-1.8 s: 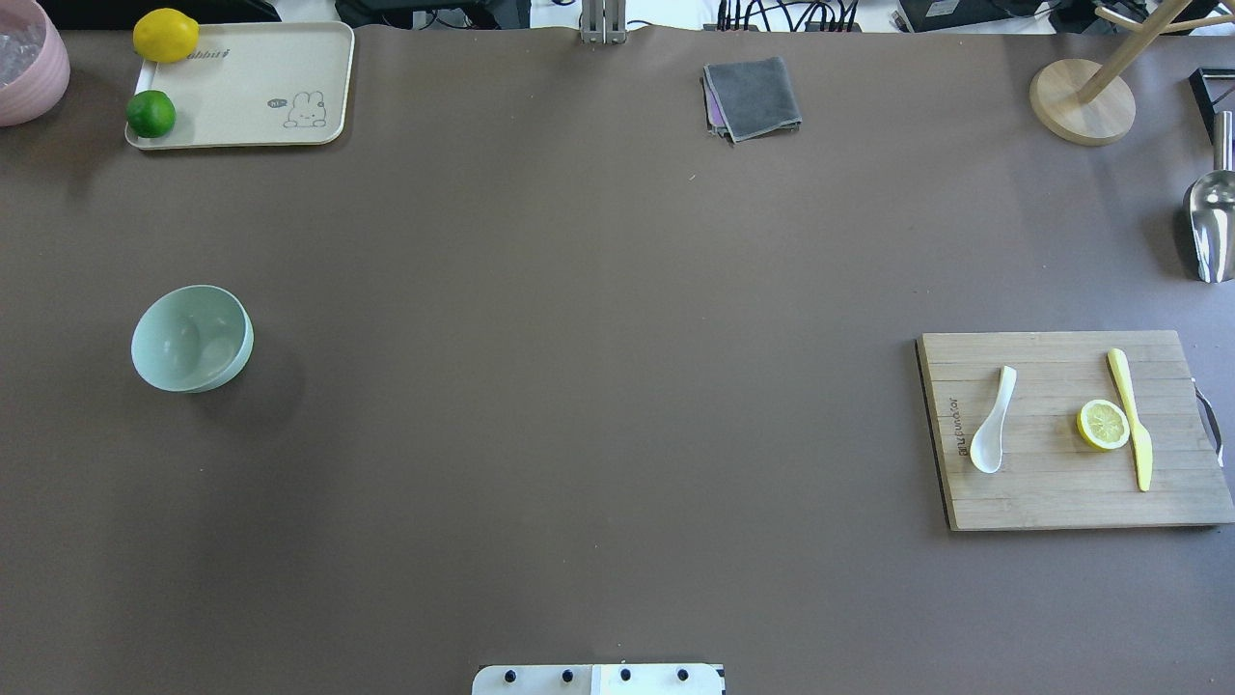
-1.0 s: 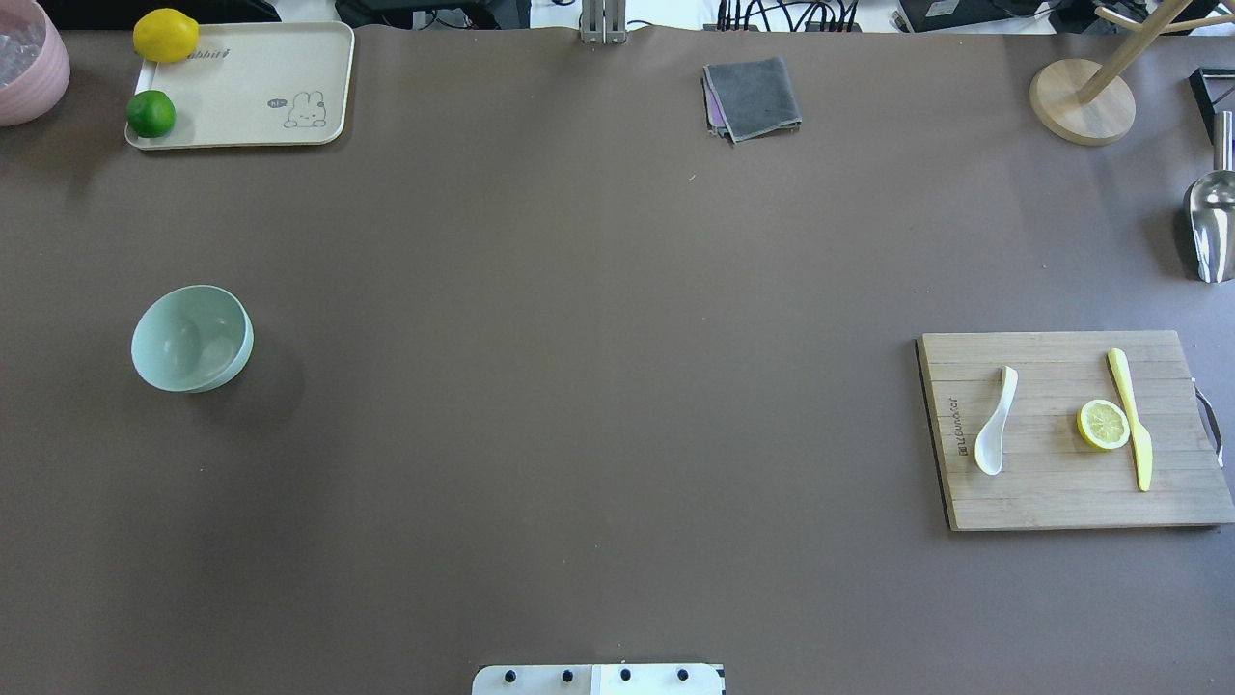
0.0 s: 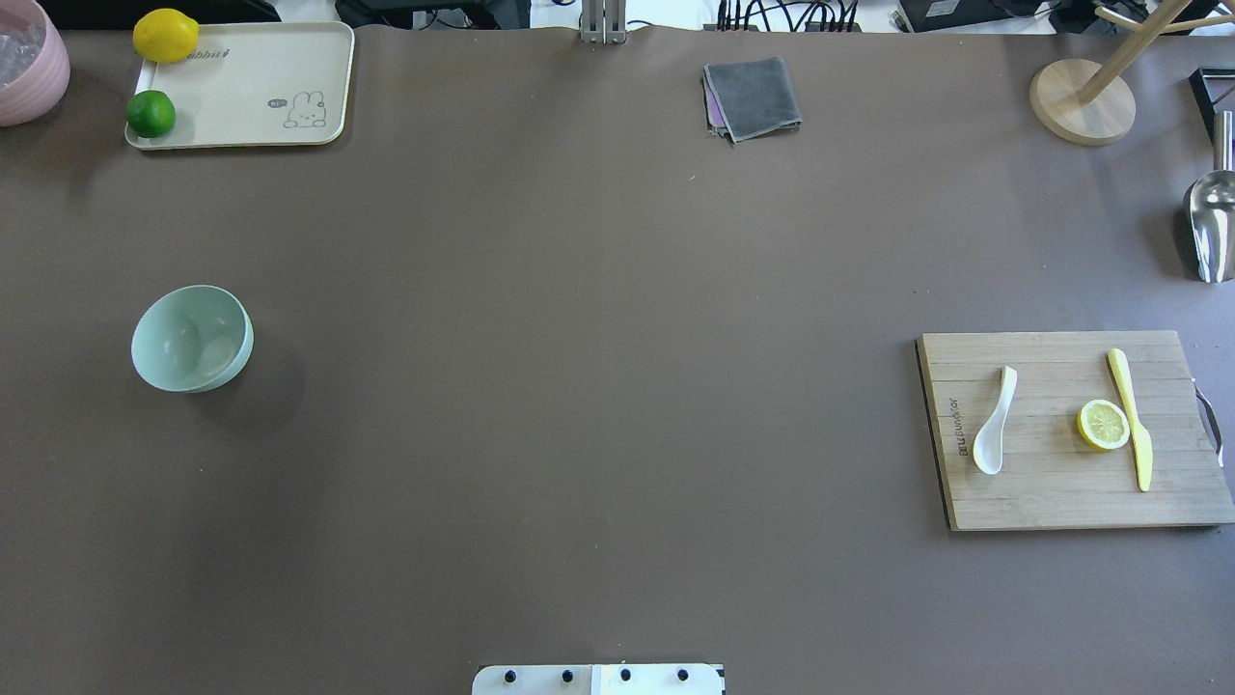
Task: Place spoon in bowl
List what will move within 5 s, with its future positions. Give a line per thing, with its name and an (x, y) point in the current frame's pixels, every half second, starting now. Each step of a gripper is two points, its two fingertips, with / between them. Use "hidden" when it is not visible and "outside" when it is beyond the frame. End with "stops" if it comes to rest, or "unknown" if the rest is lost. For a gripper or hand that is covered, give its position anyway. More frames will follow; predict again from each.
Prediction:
robot's left gripper: outside outside outside outside outside outside outside/(24, 235) (47, 270)/(106, 270) (103, 315)/(159, 318) (128, 338)/(180, 342) (170, 337)/(176, 337)
robot's right gripper: outside outside outside outside outside outside outside outside (1141, 243)/(1201, 207) (1084, 266)/(1136, 228) (1048, 289)/(1095, 247)

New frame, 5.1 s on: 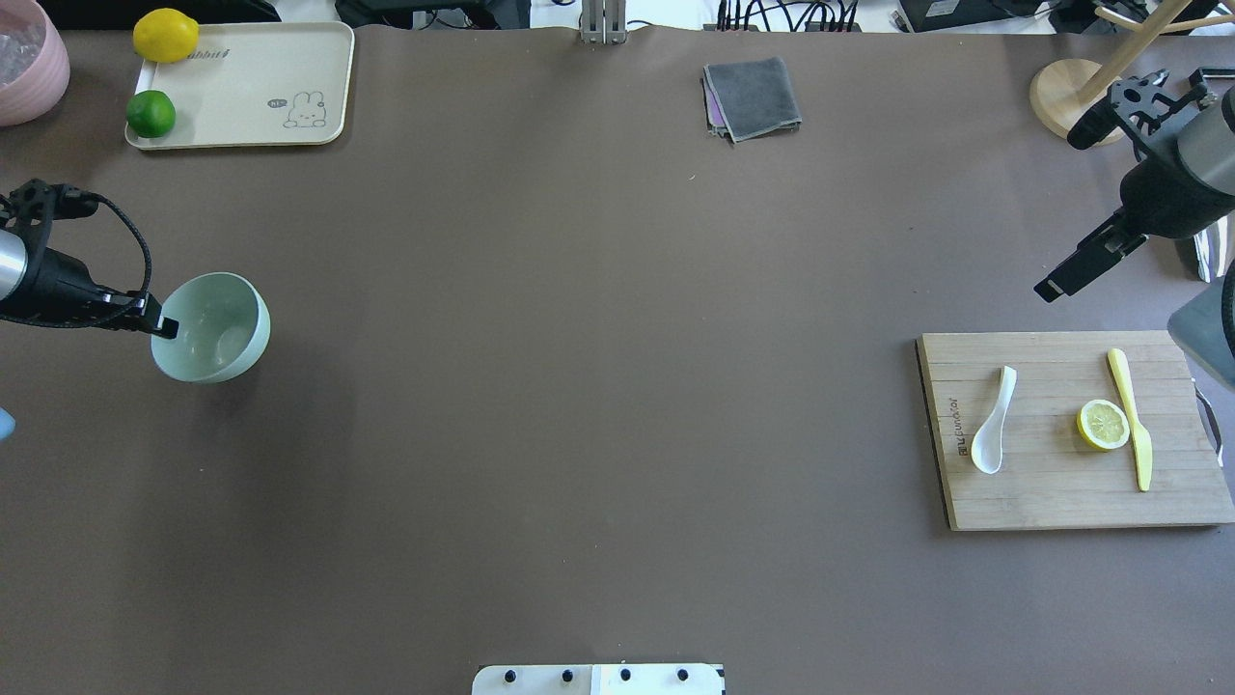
light green bowl: (210, 328) (294, 258) (411, 270) (532, 291) (585, 308) (592, 320) stops
robot's left gripper: (178, 332)/(180, 332) (272, 265)/(275, 264) (411, 253)/(414, 252) (520, 308)/(523, 307) (544, 327)/(547, 326) (545, 329)/(549, 328) (518, 326)/(570, 315) (489, 313)/(561, 296) stops
robot's right gripper: (1042, 295)/(1088, 253) (1026, 322)/(1075, 284) (1029, 317)/(1104, 310) (1046, 301)/(1130, 313) (1033, 318)/(1117, 335) (1011, 357)/(1093, 371) (1001, 373)/(1083, 385) (995, 386)/(1076, 398) (978, 383)/(1058, 394) (972, 375)/(1046, 390) (971, 370)/(1045, 387)

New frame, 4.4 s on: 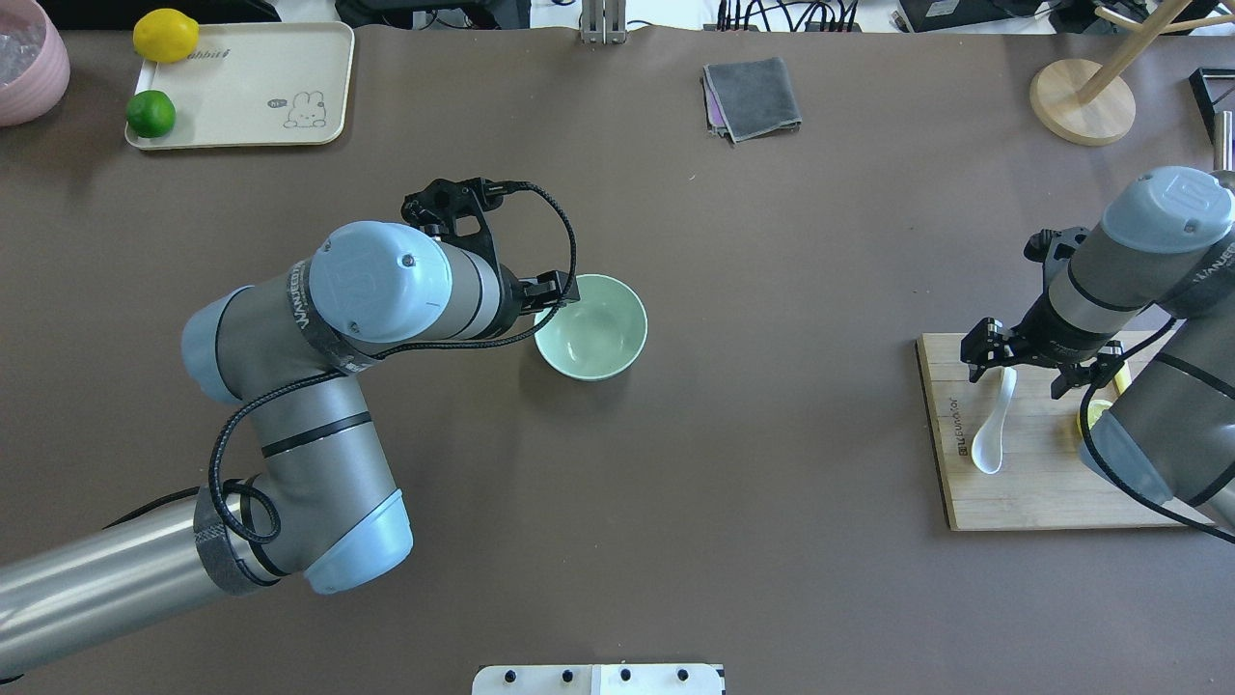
white soup spoon: (994, 425) (994, 425) (994, 425) (994, 425) (994, 425) (994, 425) (996, 426) (995, 424) (962, 391) (924, 356) (869, 324)
robot's left gripper: (489, 312)/(562, 296) (486, 312)/(559, 296) (485, 311)/(557, 295) (444, 306)/(519, 299) (428, 289)/(504, 284) (421, 281)/(497, 276) (419, 278)/(495, 272) (412, 276)/(489, 270) (394, 260)/(470, 253) (259, 213)/(336, 219) (16, 163)/(96, 187)
robot's right gripper: (974, 376)/(1049, 391) (968, 368)/(1042, 385) (984, 383)/(1059, 401) (972, 389)/(1047, 408) (972, 390)/(1046, 409) (972, 393)/(1043, 411) (985, 402)/(1022, 411) (987, 400)/(1000, 404) (973, 379)/(986, 382) (912, 332)/(925, 335) (831, 285)/(844, 288)

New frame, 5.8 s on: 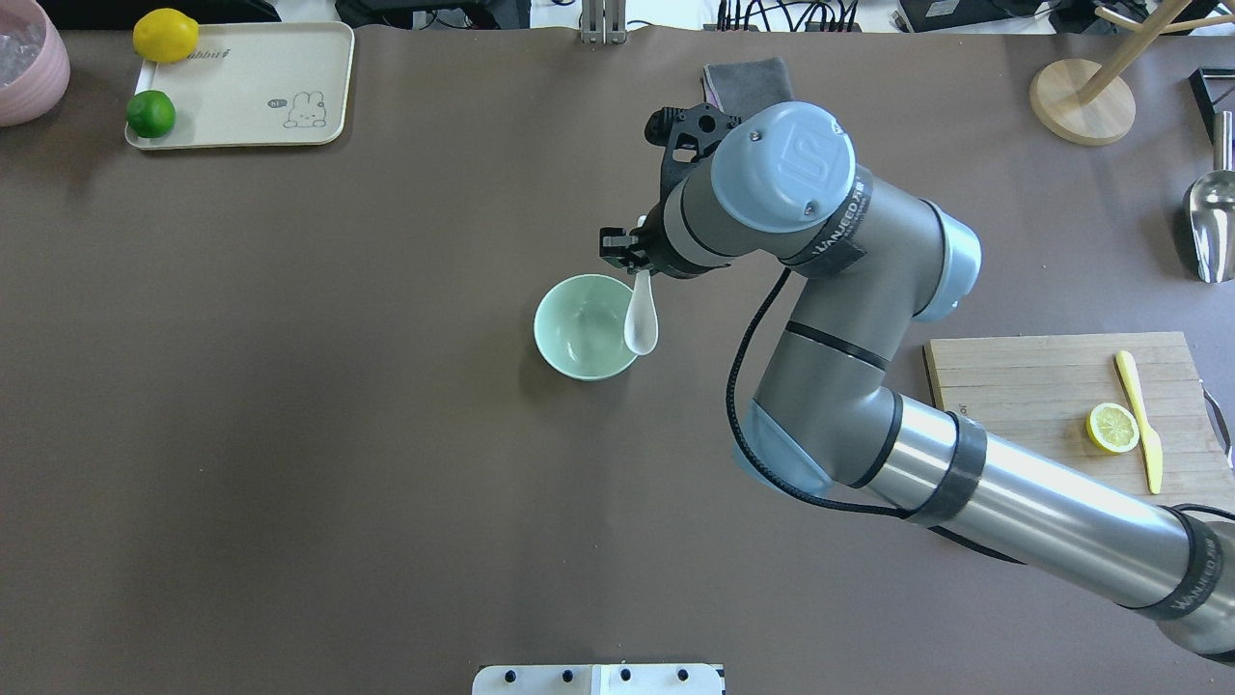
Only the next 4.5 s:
white soup spoon: (643, 295) (595, 269) (577, 294) (580, 305) (582, 315) stops
robot's right gripper: (633, 265)/(646, 265) (585, 236)/(598, 238) (570, 265)/(583, 267) (562, 241)/(627, 246) (733, 206)/(814, 201) (1026, 217)/(1100, 194) outside outside outside outside

